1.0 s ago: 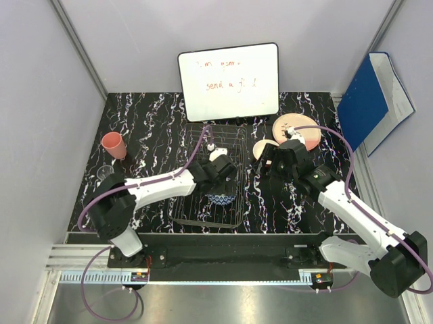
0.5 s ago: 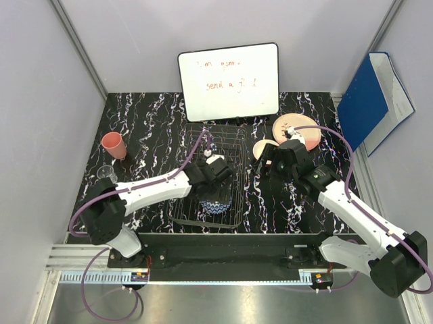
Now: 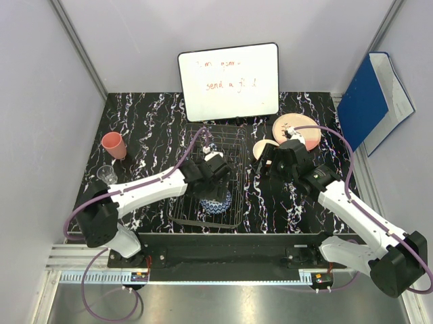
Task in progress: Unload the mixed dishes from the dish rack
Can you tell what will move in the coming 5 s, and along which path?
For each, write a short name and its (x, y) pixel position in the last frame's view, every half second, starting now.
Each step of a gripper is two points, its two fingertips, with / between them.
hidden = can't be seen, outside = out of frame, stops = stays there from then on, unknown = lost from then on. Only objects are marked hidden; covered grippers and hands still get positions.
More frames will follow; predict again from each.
blue zigzag bowl with red patterned interior: (216, 201) (216, 201) (216, 200) (216, 199) (216, 198) (217, 197) (217, 196) (216, 197) (217, 186) (218, 169) (225, 149)
robot's left gripper: (201, 196)/(222, 199) (204, 194)/(224, 198) (205, 191)/(224, 195) (204, 188)/(224, 192) (208, 186)/(223, 189) (211, 186)/(223, 188) (211, 186)/(222, 188) (208, 188)/(220, 190) (209, 177)/(221, 179) (203, 164)/(211, 162) (213, 139)/(212, 139)
robot's right gripper: (254, 166)/(272, 172) (254, 166)/(272, 171) (253, 167)/(272, 173) (253, 167)/(271, 172) (253, 167)/(271, 172) (253, 167)/(271, 173) (253, 167)/(271, 173) (253, 167)/(271, 173) (252, 167)/(270, 173) (258, 157)/(274, 161) (259, 158)/(272, 160)

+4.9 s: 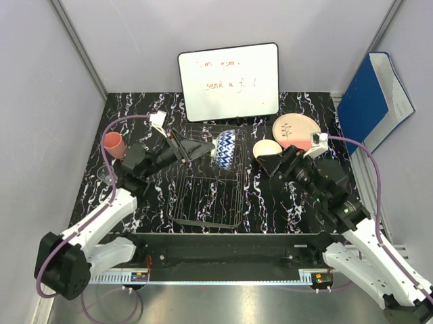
blue zigzag bowl with red patterned interior: (225, 149) (227, 147) (227, 149) (228, 150) (228, 149) (245, 134) (275, 124) (270, 137) (265, 146) (266, 148) (266, 150)
robot's left gripper: (213, 145)/(214, 144) (218, 144)/(214, 140) (218, 145)/(213, 142) (219, 147)/(215, 143) (219, 145)/(214, 142) (213, 140)/(204, 133) (189, 139)/(194, 132) (182, 157)/(193, 148) (182, 162)/(193, 153) stops
robot's right gripper: (258, 157)/(272, 160) (258, 157)/(268, 157) (241, 151)/(248, 150) (232, 145)/(237, 144) (230, 143)/(230, 143) (243, 143)/(243, 143) (289, 127)/(289, 127) (285, 143)/(285, 143) (279, 154)/(279, 154) stops

